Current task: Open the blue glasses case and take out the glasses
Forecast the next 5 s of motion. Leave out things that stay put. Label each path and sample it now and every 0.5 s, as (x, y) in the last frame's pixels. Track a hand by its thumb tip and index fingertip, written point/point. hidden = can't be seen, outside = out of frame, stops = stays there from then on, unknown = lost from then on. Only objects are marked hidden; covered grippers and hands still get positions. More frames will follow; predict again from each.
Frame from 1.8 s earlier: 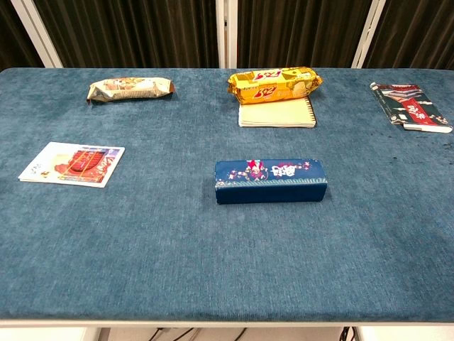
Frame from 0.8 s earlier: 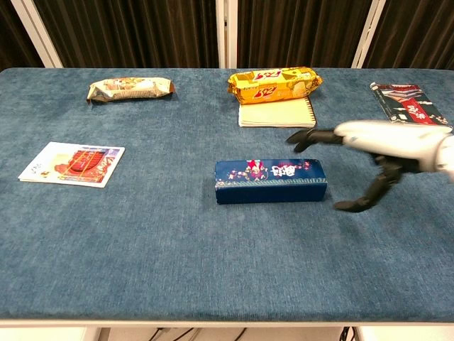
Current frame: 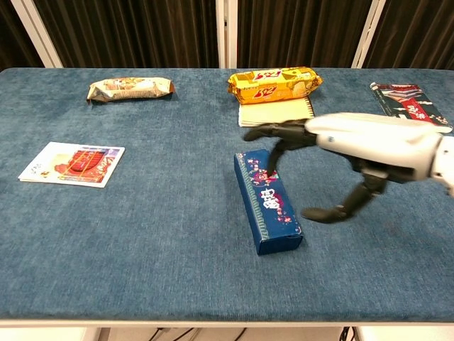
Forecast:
blue glasses case: (268, 202) (268, 202) (289, 201) (296, 197) (295, 181) (294, 173) (296, 174) (299, 173) (294, 171) (289, 161) (288, 162)
white robot hand with black fingers: (302, 213)/(244, 139) (240, 169)/(197, 153) (307, 184)/(255, 138) (309, 202)/(256, 137) (294, 196)/(250, 134) (303, 183)/(269, 145) (304, 181)/(276, 152) (305, 176)/(278, 151) (301, 168)/(274, 146) (281, 133)/(250, 111) (298, 165)/(257, 100)

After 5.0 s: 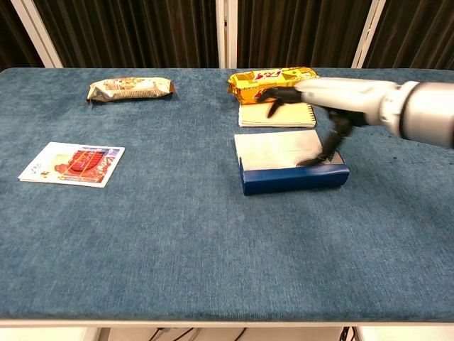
blue glasses case: (288, 162) (288, 162) (283, 163) (238, 163) (228, 163) (243, 173) (258, 188) (271, 192) (300, 204) (329, 224) (329, 224)
wire-rimmed glasses: (294, 172) (294, 172) (289, 172) (244, 172) (233, 172) (237, 177) (240, 187) (248, 190) (278, 194) (311, 200) (311, 200)
white robot hand with black fingers: (298, 165)/(257, 100) (337, 168)/(298, 121) (360, 169)/(324, 138) (313, 166)/(276, 138) (293, 162)/(254, 134) (288, 190)/(242, 159) (250, 183)/(201, 154) (232, 161)/(190, 137) (276, 163)/(237, 138) (325, 177)/(288, 155) (315, 185)/(290, 176)

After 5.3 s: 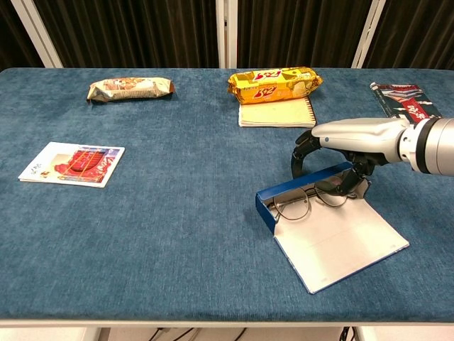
blue glasses case: (329, 224) (328, 219) (289, 171) (267, 145) (268, 157) stops
wire-rimmed glasses: (311, 200) (310, 194) (273, 153) (267, 149) (280, 180) (280, 180) (280, 180) (260, 186) (226, 195) (192, 203) (192, 203)
white robot hand with black fingers: (316, 185)/(294, 177) (312, 180)/(293, 174) (277, 140)/(262, 131) (265, 115)/(253, 104) (262, 134)/(248, 114) (271, 156)/(250, 117) (285, 180)/(273, 171) (262, 182)/(255, 178) (228, 188)/(221, 183) (230, 180)/(179, 123) outside

